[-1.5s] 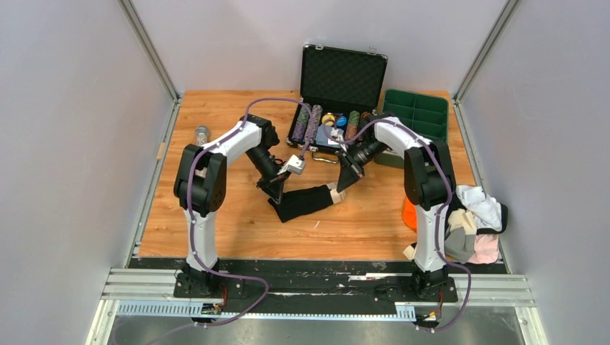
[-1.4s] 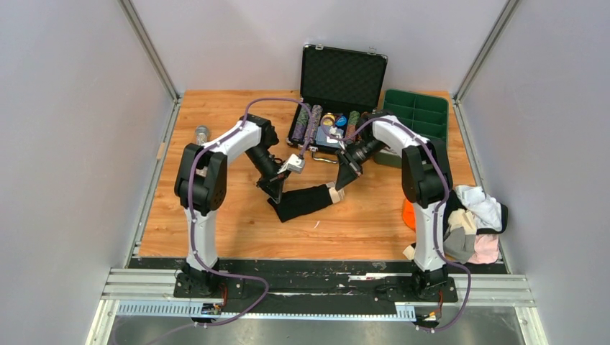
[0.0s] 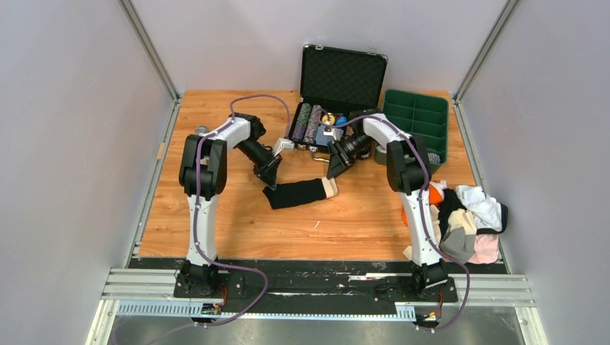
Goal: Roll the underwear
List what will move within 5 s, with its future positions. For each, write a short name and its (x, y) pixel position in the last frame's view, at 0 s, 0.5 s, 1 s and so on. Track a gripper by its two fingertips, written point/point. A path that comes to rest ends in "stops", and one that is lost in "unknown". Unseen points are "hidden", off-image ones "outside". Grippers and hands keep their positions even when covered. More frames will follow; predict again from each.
black underwear with beige waistband: (300, 193) (301, 192) (302, 191) (303, 193) (306, 201) (307, 213) (307, 213) (307, 213) (313, 210) (319, 207) (319, 208)
robot's left gripper: (275, 189)/(275, 189) (273, 171)/(278, 175) (263, 173)/(273, 175) (265, 198)/(275, 198) (268, 181)/(277, 181) (268, 156)/(277, 159) (262, 147)/(271, 153) (256, 195)/(275, 195) (253, 192)/(271, 193) (273, 168)/(279, 190) (304, 231)/(293, 244)
robot's right gripper: (329, 177)/(332, 177) (335, 163)/(343, 152) (324, 179)/(328, 167) (324, 178)/(326, 169) (327, 187)/(328, 184) (328, 221)/(332, 219) (329, 194)/(331, 186) (307, 213)/(301, 197) (314, 214)/(308, 200) (322, 212)/(326, 200) (334, 204)/(343, 176)

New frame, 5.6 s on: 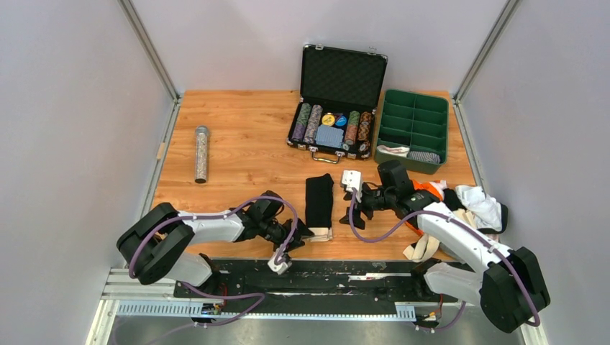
robot's left gripper: (313, 236)/(305, 244) (314, 234)/(309, 239) (314, 232)/(314, 233) (315, 225)/(315, 226) (315, 223)/(315, 223) (313, 219)/(312, 223) (303, 212)/(298, 228) (297, 218)/(291, 233) (309, 232)/(301, 244) (312, 222)/(306, 232) (315, 223)/(315, 223)
robot's right gripper: (339, 221)/(343, 200) (339, 239)/(335, 219) (330, 241)/(324, 221) (327, 241)/(322, 224) (322, 233)/(320, 221) (319, 221)/(318, 217) (320, 225)/(319, 221) (320, 232)/(319, 230) (320, 225)/(320, 226) (318, 223)/(319, 224) (316, 217)/(322, 221)

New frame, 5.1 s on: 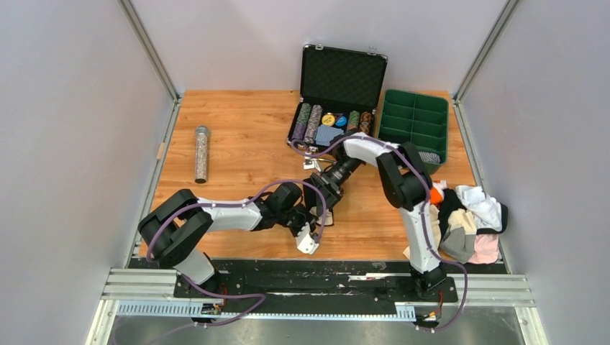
black underwear with beige waistband: (318, 201) (317, 200) (317, 203) (315, 204) (312, 208) (308, 216) (304, 220) (310, 212) (313, 211) (316, 210) (318, 209)
robot's left gripper: (316, 222)/(316, 222) (318, 223)/(318, 223) (321, 225)/(321, 225) (320, 225)/(320, 225) (313, 221)/(313, 221) (310, 230)/(310, 230) (289, 228)/(295, 229) (293, 192)/(298, 203) (306, 215)/(302, 230) (309, 222)/(305, 228) (313, 222)/(313, 222)
robot's right gripper: (319, 214)/(324, 212) (343, 220)/(347, 191) (328, 227)/(326, 204) (326, 229)/(323, 218) (320, 222)/(319, 218) (319, 235)/(317, 232) (309, 234)/(308, 232) (314, 220)/(315, 221) (314, 220)/(315, 220) (314, 220)/(315, 220) (313, 213)/(320, 217)

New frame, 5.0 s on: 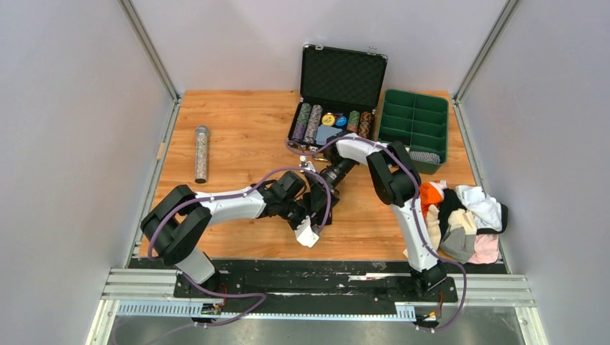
black underwear with beige waistband: (318, 209) (320, 209) (319, 210) (319, 209) (319, 206) (316, 204) (313, 205) (314, 219) (315, 226) stops
robot's left gripper: (314, 221)/(314, 221) (318, 222)/(318, 222) (319, 219)/(319, 219) (317, 217)/(317, 217) (315, 213)/(315, 213) (315, 211)/(315, 211) (312, 205)/(312, 205) (296, 207)/(299, 209) (272, 173)/(278, 180) (309, 218)/(306, 234) (315, 221)/(315, 227)
robot's right gripper: (314, 213)/(321, 215) (353, 174)/(365, 151) (335, 228)/(333, 205) (325, 223)/(319, 204) (324, 222)/(318, 203) (322, 222)/(318, 208) (319, 210)/(318, 207) (319, 224)/(317, 221) (319, 229)/(320, 230) (319, 224)/(320, 225) (320, 223)/(321, 224)

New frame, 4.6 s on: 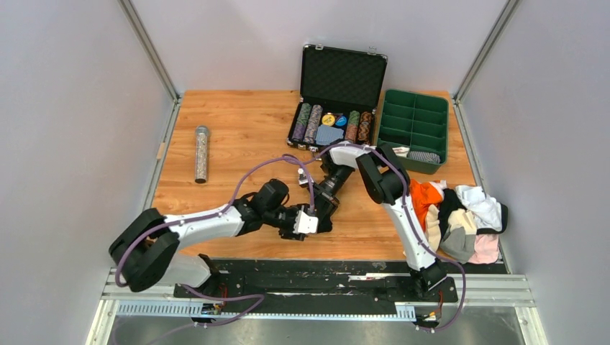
black underwear with beige waistband: (316, 225) (317, 224) (328, 221) (334, 216) (333, 218) (330, 220) (326, 222) (330, 214) (354, 167) (399, 131) (406, 132)
robot's left gripper: (310, 220)/(307, 235) (316, 223)/(315, 226) (327, 224)/(327, 224) (331, 219)/(331, 219) (330, 220)/(330, 220) (328, 221)/(328, 221) (321, 222)/(321, 222) (313, 212)/(311, 211) (294, 162)/(302, 167) (288, 161)/(299, 166) (285, 168)/(296, 173)
robot's right gripper: (319, 224)/(320, 225) (320, 223)/(322, 224) (335, 180)/(344, 172) (355, 221)/(359, 198) (337, 227)/(334, 211) (334, 229)/(329, 213) (326, 226)/(323, 214) (333, 226)/(330, 220) (359, 174)/(360, 167) (410, 133)/(414, 128) (428, 131)/(430, 125)

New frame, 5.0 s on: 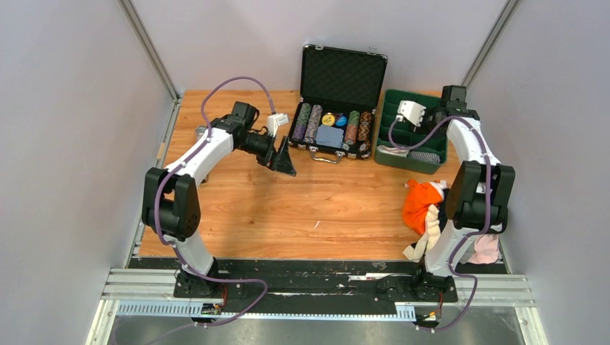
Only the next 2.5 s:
black underwear with beige waistband: (406, 132) (409, 139) (408, 141) (412, 141) (416, 140) (419, 140)
robot's right gripper: (429, 131)/(431, 125) (432, 140)/(433, 134) (428, 149)/(428, 143) (426, 153)/(426, 147) (427, 150)/(428, 134) (429, 144)/(431, 127)

